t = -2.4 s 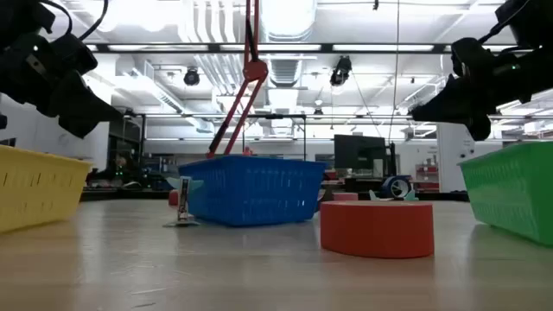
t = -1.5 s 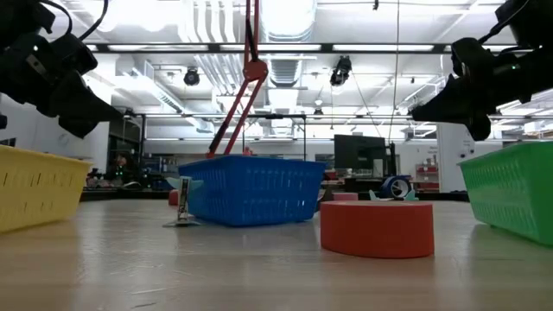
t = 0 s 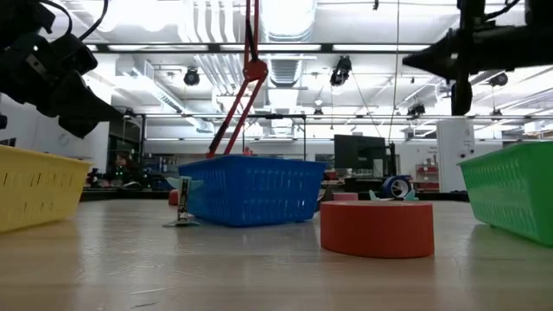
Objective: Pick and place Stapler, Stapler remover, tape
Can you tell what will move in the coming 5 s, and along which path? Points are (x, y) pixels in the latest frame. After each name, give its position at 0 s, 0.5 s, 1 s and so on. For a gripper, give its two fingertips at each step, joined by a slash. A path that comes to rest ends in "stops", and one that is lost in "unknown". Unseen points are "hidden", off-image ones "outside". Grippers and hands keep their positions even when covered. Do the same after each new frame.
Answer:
pink tape roll: (340, 201) (340, 201) (340, 201) (341, 201) (341, 201) (357, 173) (450, 105) hidden hidden hidden hidden
robot's right gripper: (400, 66)/(400, 66) (357, 91)/(363, 101) (338, 150)/(356, 161) (333, 186)/(348, 190) (341, 198)/(348, 198) (355, 178)/(357, 178) (428, 91)/(428, 94) (540, 123)/(539, 126) (549, 148)/(544, 154) (446, 105)/(451, 118) (392, 128)/(416, 140)

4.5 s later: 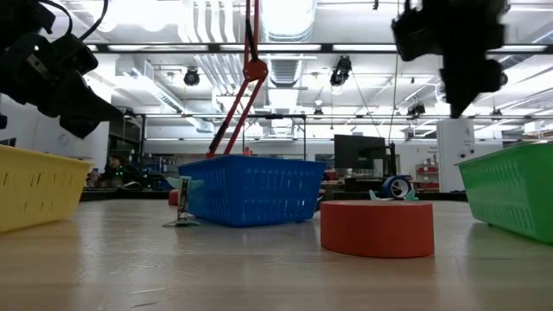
blue tape roll: (397, 188) (397, 188) (397, 188) (397, 188) (397, 188) (397, 188) (397, 186) (394, 169) (389, 142) (390, 116) (427, 96)
robot's right gripper: (446, 105)/(451, 118) (392, 128)/(416, 140) (378, 141)/(391, 148) (390, 163)/(391, 162) (394, 178)/(392, 174) (396, 184)/(394, 180) (396, 184)/(396, 183) (394, 168)/(395, 167) (388, 140)/(391, 141) (384, 105)/(387, 108) (428, 87)/(431, 93)

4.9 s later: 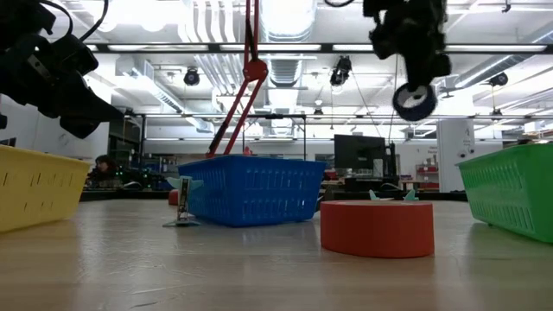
blue tape roll: (414, 101) (481, 77) (537, 42) (544, 98) (549, 143) hidden hidden hidden hidden hidden hidden
red tape roll: (377, 229) (377, 229) (377, 229) (377, 229) (377, 229) (377, 229) (377, 229) (377, 229) (376, 228) (377, 222) (379, 211)
robot's right gripper: (414, 92)/(418, 97) (481, 64)/(481, 75) outside outside outside/(551, 117) (457, 52)/(453, 93) (385, 108)/(376, 135) (360, 151)/(350, 172) (375, 191)/(361, 203) (357, 167)/(347, 177) (367, 226)/(358, 228)

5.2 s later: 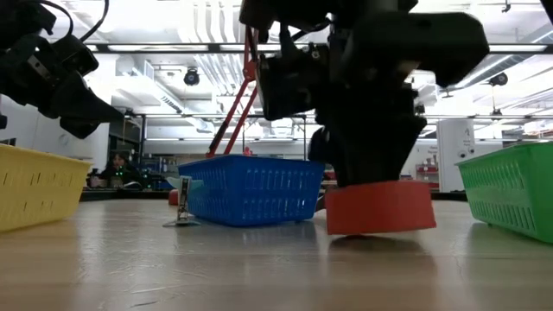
red tape roll: (380, 207) (400, 128) (451, 62) (534, 136) (536, 145) stops
mint green stapler: (392, 209) (392, 209) (392, 209) (392, 209) (392, 209) (392, 209) (392, 209) (394, 210) (389, 195) (372, 177) (320, 166)
robot's right gripper: (366, 233)/(360, 234) (388, 155)/(386, 158) (445, 91)/(443, 94) (541, 151)/(538, 152) (548, 143)/(536, 148) (462, 88)/(443, 105) (421, 149)/(401, 154) (421, 199)/(405, 198) (410, 201)/(408, 201) (390, 155)/(390, 155) (301, 91)/(301, 91)

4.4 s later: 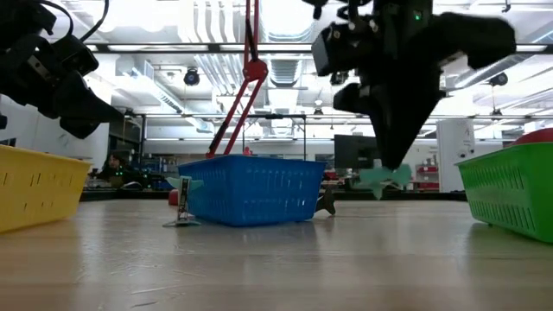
mint green stapler: (383, 180) (331, 168) (278, 156) (247, 149) hidden hidden hidden hidden hidden hidden hidden
dark staple remover: (323, 202) (323, 202) (323, 202) (323, 202) (323, 202) (323, 202) (323, 202) (327, 202) (324, 187) (314, 134) (247, 98)
robot's right gripper: (391, 166)/(391, 166) (326, 106)/(326, 106) (266, 122)/(266, 122) (259, 133)/(259, 134) (307, 125)/(300, 128) (342, 169)/(333, 169) (329, 177)/(323, 176) (333, 191)/(328, 189) (341, 199)/(341, 198) (333, 142)/(333, 142) (266, 107)/(266, 107)

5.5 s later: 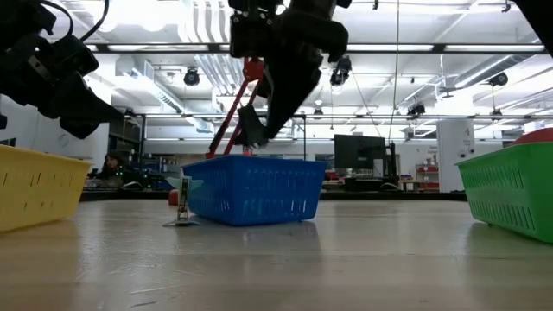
yellow plastic basket: (41, 187) (41, 187) (41, 187) (41, 187) (41, 187) (41, 187) (39, 186) (31, 176) (11, 184) stops
robot's left gripper: (115, 124)/(115, 123) (117, 124)/(117, 123) (132, 71)/(132, 70) (130, 8)/(130, 7) (152, 36)/(159, 11) (162, 63)/(186, 27) (167, 108)/(200, 73) (144, 147)/(180, 118) (147, 169)/(177, 148) (162, 172)/(181, 157) (164, 178)/(184, 163)
robot's right gripper: (271, 135)/(271, 135) (261, 131)/(261, 133) (235, 81)/(240, 88) (278, 104)/(280, 107) (305, 109)/(305, 109) (342, 97)/(342, 97) (363, 99)/(363, 99) stops

